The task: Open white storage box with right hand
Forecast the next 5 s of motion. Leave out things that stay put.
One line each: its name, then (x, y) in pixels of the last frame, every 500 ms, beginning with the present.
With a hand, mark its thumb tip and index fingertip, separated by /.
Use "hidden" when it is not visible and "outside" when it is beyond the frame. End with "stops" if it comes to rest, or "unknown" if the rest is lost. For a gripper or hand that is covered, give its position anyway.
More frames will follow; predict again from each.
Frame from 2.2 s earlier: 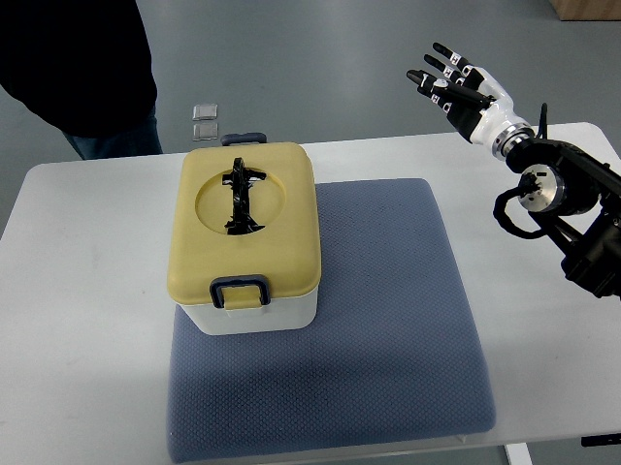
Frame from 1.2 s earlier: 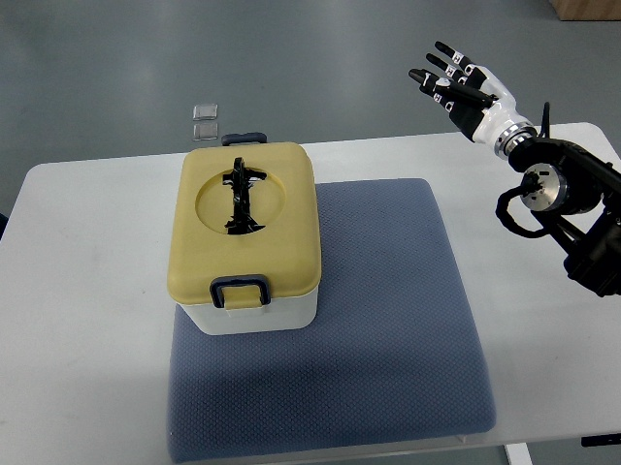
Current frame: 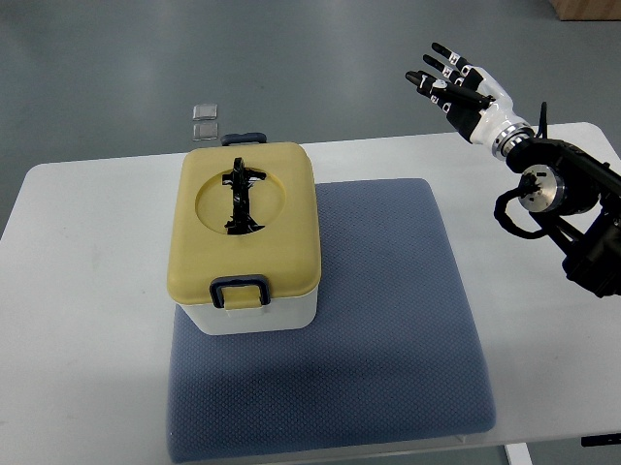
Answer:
white and black robot hand: (408, 75)/(433, 45) (397, 89)/(422, 53) (388, 97)/(413, 57) (352, 70)/(371, 22) (279, 90)/(231, 23) (249, 140)/(161, 87) (253, 181)/(170, 168) (254, 196)/(187, 199) (253, 198)/(205, 204) (251, 199)/(224, 208) (252, 199)/(233, 210)

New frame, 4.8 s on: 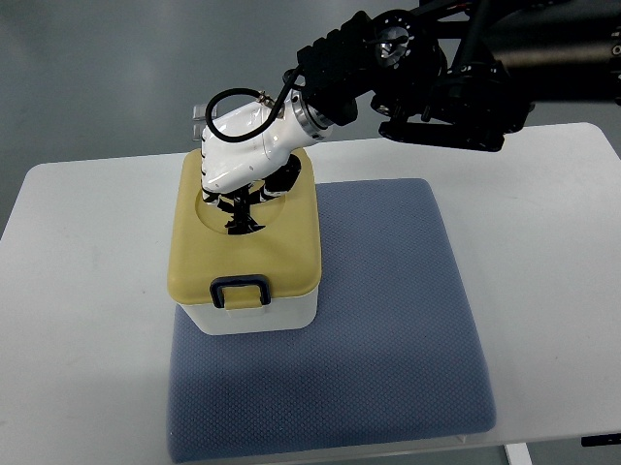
yellow box lid with black handle: (244, 220) (246, 219) (243, 213) (257, 176) (271, 138) (347, 121) (405, 152) (418, 214) (407, 249) (399, 259) (399, 259)
white and black robot hand: (250, 200)/(231, 210) (253, 199)/(236, 209) (244, 186)/(219, 200) (263, 142)/(236, 153) (283, 99)/(253, 106) (364, 81)/(336, 84) (425, 117)/(398, 115) (439, 183)/(412, 182) (431, 224)/(403, 225) (421, 219)/(363, 199) (401, 129)/(378, 97)

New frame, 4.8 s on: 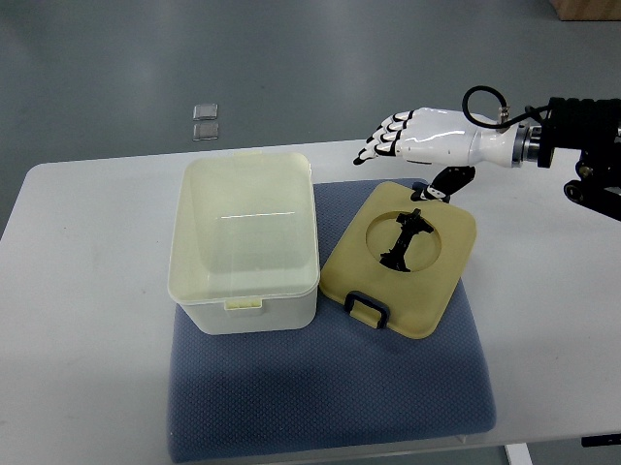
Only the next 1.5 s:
white and black robot hand: (413, 197)/(355, 163) (382, 31)/(412, 1) (396, 63)/(423, 33) (410, 96)/(434, 66)

